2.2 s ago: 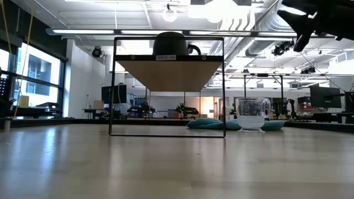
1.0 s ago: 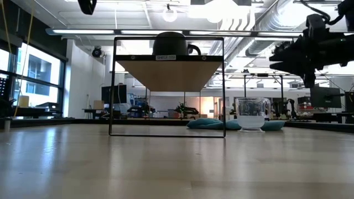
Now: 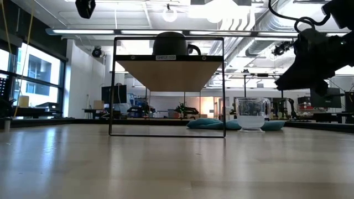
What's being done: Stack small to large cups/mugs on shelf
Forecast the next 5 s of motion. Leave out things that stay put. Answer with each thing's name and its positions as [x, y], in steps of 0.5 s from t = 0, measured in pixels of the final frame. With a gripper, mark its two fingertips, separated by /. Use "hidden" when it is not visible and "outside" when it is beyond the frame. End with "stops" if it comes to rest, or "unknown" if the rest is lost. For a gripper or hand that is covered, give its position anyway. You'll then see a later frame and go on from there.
clear glass mug: [252, 114] [252, 114] [252, 114] [252, 114] [252, 114] [252, 114] [252, 114] [252, 114] [253, 114] [258, 112] [260, 109]
robot's right gripper: [275, 84]/[277, 88] [273, 88]/[275, 91] [263, 68]/[264, 69] [257, 70]/[258, 73] [248, 80]/[249, 82] [255, 89]/[258, 92] [259, 97]/[261, 99] [258, 100]/[260, 103] [258, 102]/[260, 103] [259, 102]/[259, 102] [259, 100]/[259, 100]

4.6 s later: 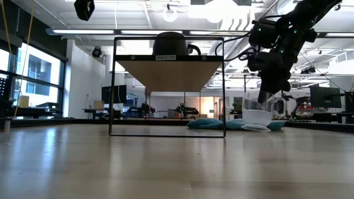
clear glass mug: [259, 111] [260, 107] [260, 98] [269, 105] [274, 108] [278, 109] [282, 109] [286, 108] [286, 107] [282, 107] [280, 110]
robot's right gripper: [259, 102]/[259, 102] [258, 98]/[258, 98] [260, 90]/[260, 90] [273, 98]/[273, 98] [275, 99]/[275, 99] [275, 98]/[275, 98] [277, 97]/[277, 97] [280, 98]/[280, 98] [278, 97]/[278, 97] [277, 95]/[277, 95] [276, 93]/[276, 94]

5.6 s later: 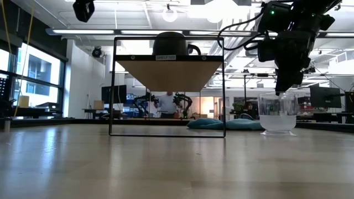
robot's right gripper: [276, 92]/[277, 94] [270, 89]/[270, 91] [273, 90]/[272, 92] [274, 98]/[273, 100] [273, 103]/[273, 103] [268, 88]/[268, 91] [275, 89]/[276, 91] [270, 88]/[270, 90] [272, 98]/[272, 100] [270, 92]/[269, 95] [276, 82]/[274, 86]

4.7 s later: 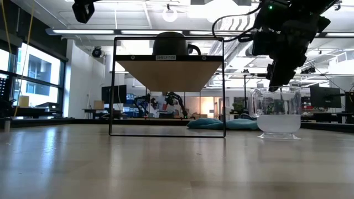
clear glass mug: [278, 113] [278, 113] [278, 113] [278, 113] [282, 112] [290, 109] [298, 108] [294, 95] [288, 75] [302, 91] [308, 104]
robot's right gripper: [271, 87]/[270, 90] [277, 83]/[275, 87] [281, 84]/[280, 88] [279, 86]/[278, 89] [277, 95]/[277, 98] [283, 104]/[283, 104] [283, 104]/[283, 104] [280, 97]/[280, 97] [271, 70]/[270, 71] [284, 87]/[284, 87] [291, 98]/[291, 98]

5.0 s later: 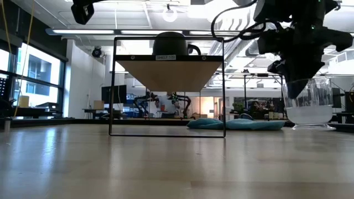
clear glass mug: [308, 104] [306, 104] [305, 104] [307, 105] [318, 108] [329, 111] [337, 112] [337, 113] [340, 112] [343, 112] [345, 112]
robot's right gripper: [291, 98]/[291, 98] [288, 98]/[288, 98] [288, 98]/[288, 98] [289, 98]/[289, 98] [292, 97]/[292, 97] [304, 104]/[304, 104] [309, 103]/[309, 103] [314, 100]/[304, 102] [317, 95]/[311, 99] [328, 95]/[326, 99] [337, 98]/[341, 101]

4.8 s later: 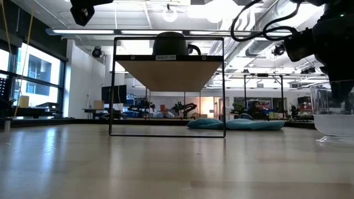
clear glass mug: [345, 112] [345, 112] [352, 112] [351, 109] [349, 107] [337, 105] [316, 95] [319, 92] [331, 108] [330, 109] [327, 112]
robot's left gripper: outside [113, 0]/outside [112, 3]/outside [113, 4]/outside [114, 5]/outside [114, 8]/outside [114, 8]/outside [114, 9]/outside stops
robot's right gripper: [336, 99]/[337, 102] [353, 95]/outside outside outside [345, 100]/[345, 100] [328, 101]/[328, 101] [297, 81]/[297, 81] [305, 85]/[305, 85] [311, 100]/[311, 100] [311, 100]/[311, 100] [310, 98]/[305, 100]

